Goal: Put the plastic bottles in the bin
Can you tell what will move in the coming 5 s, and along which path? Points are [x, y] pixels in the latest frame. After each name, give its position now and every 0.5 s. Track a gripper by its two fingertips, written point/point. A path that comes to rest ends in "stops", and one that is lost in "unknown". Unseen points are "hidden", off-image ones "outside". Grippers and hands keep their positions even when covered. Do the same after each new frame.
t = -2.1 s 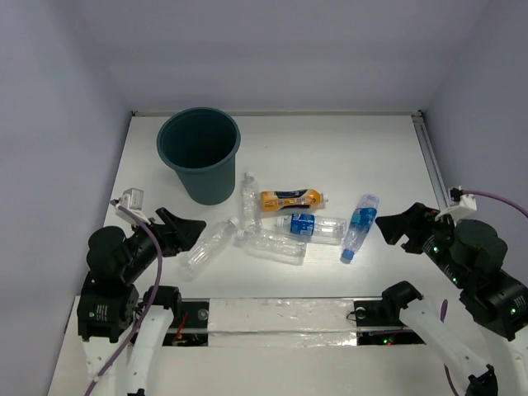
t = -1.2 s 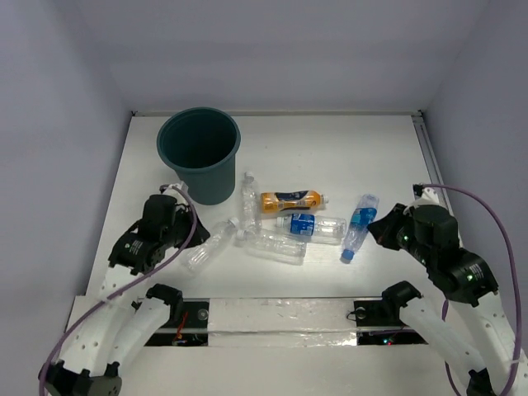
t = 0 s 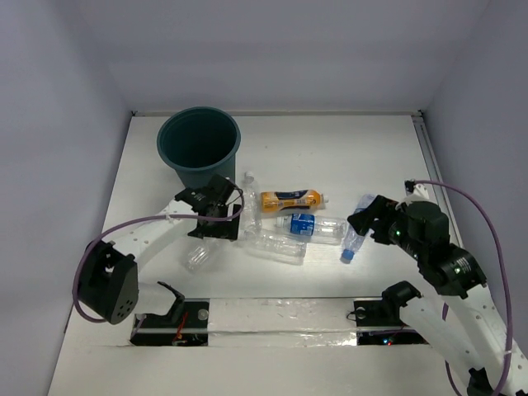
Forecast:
clear bottle with white cap: [210, 246] [218, 255] [221, 243] [236, 181] [203, 102] [191, 127] [208, 165] stops
blue-label bottle with blue cap: [361, 227] [361, 227] [360, 226] [361, 225] [364, 208] [358, 150] [262, 126] [211, 120] [189, 153] [198, 170] [203, 171]
blue-label bottle with white cap: [313, 226] [313, 226] [313, 226] [313, 226] [308, 218] stops
robot's left gripper: [204, 236]/[232, 239] [210, 248]/[229, 250] [216, 241]/[231, 242] [230, 181]/[246, 181] [189, 98]/[206, 93] [172, 128]/[196, 119] [165, 122]/[187, 114] [219, 211]/[220, 210] [250, 245]/[272, 239] [254, 252]/[273, 231] [263, 257]/[281, 234]
robot's right gripper: [348, 216]/[368, 222] [347, 216]/[370, 229] [364, 211]/[386, 229] [363, 206]/[382, 216] [378, 198]/[385, 201] [378, 128]/[384, 133] [264, 98]/[271, 101] [221, 96]/[233, 99] [243, 111]/[261, 112] [288, 205]/[311, 200] [299, 235]/[318, 227]

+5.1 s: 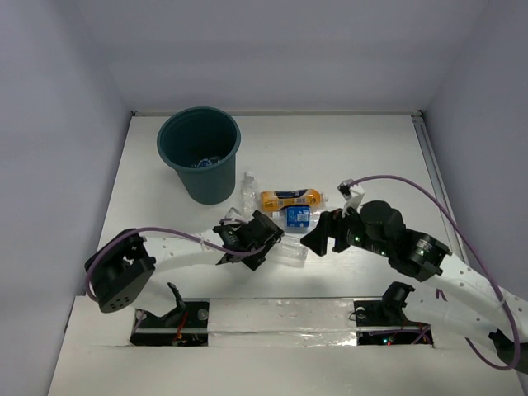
clear bottle with white cap: [275, 243] [269, 261] [259, 264] [218, 216] [199, 160] [197, 112] [189, 110] [196, 129] [196, 141] [197, 152] [196, 153]
blue-label bottle with white cap: [308, 217] [308, 217] [308, 217] [308, 217] [308, 217] [308, 217] [307, 220] [309, 220] [292, 180] [244, 97] [223, 115]
robot's left gripper: [264, 258]/[282, 234] [268, 276]/[283, 261] [261, 276]/[274, 265] [228, 230]/[239, 220] [208, 180]/[226, 174] [191, 120]/[211, 115] [188, 128]/[205, 123] [176, 143]/[207, 135] [177, 133]/[201, 127] [177, 156]/[197, 150] [205, 186]/[221, 185]
robot's right gripper: [300, 241]/[318, 232] [295, 248]/[314, 239] [279, 208]/[299, 205] [307, 197]/[333, 199] [325, 209]/[339, 233] [321, 206]/[326, 232] [325, 211]/[330, 235] [330, 215]/[337, 234] [324, 180]/[336, 197] [261, 71]/[279, 85] [228, 98]/[250, 109]

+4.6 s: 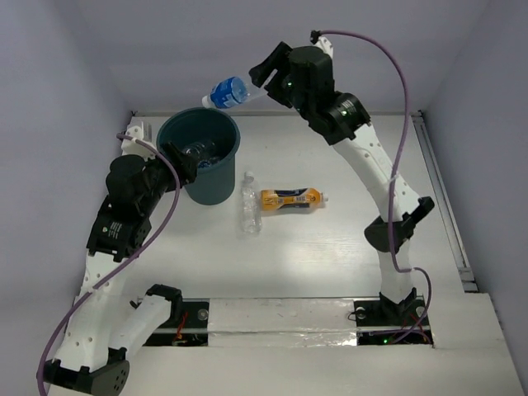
blue-label bottle with blue cap: [204, 171] [204, 171] [203, 170] [203, 170] [205, 168] [207, 165] [207, 159] stops
clear bottle with white cap: [196, 153] [196, 153] [194, 154] [194, 154] [195, 153] [196, 150] [198, 141] stops
blue-label bottle with white cap: [237, 90] [219, 121] [216, 130] [212, 134] [208, 133] [211, 131] [228, 127] stops
orange bottle: [293, 198] [294, 202] [293, 201] [293, 200] [295, 203] [301, 205] [310, 203] [318, 202] [327, 213] [331, 224] [333, 212]
dark green bin: [200, 154] [200, 154] [200, 154] [200, 153] [199, 152] [202, 149] [210, 145] stops
robot's left gripper: [180, 162]/[196, 158] [208, 192]/[229, 192] [220, 211]/[246, 210] [236, 202]/[263, 199] [239, 188]/[265, 182] [244, 192]/[269, 186] [233, 204]/[261, 197] [249, 210]/[254, 208] [246, 223]/[268, 217] [244, 225]/[268, 220] [250, 218]/[266, 215]
robot's right gripper: [253, 71]/[272, 83] [222, 93]/[246, 107] [240, 97]/[242, 99] [306, 174]/[327, 189] [303, 192]/[321, 209] [310, 190]/[323, 204] [318, 181]/[332, 192] [324, 172]/[339, 182] [333, 189]/[348, 196] [333, 197]/[349, 204] [336, 198]/[352, 204]

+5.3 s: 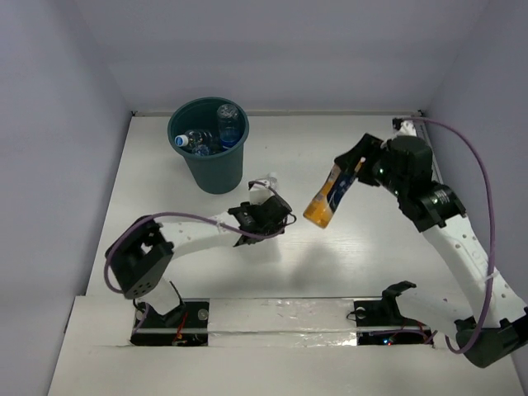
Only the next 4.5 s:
orange bottle: [333, 191] [258, 86] [226, 115] [227, 127] [231, 130] [234, 126] stops
clear bottle with white cap: [266, 205] [239, 194] [199, 208] [174, 143] [178, 70] [197, 96] [208, 129] [205, 128] [201, 119] [200, 114]
robot's left gripper: [259, 225]/[276, 223] [233, 224]/[251, 220] [195, 241]/[210, 233] [178, 187]/[189, 176] [192, 118]/[202, 103] [200, 119]/[206, 104] [199, 153]/[214, 131] [192, 148]/[212, 127] [153, 133]/[180, 116] [140, 144]/[167, 131]
robot's right gripper: [337, 159]/[353, 165] [272, 46]/[288, 57] [231, 79]/[250, 85] [220, 94]/[248, 94] [221, 83]/[252, 84] [265, 96]/[296, 100] [268, 115]/[296, 119] [278, 118]/[302, 122] [347, 134]/[351, 135] [390, 168]/[415, 177]

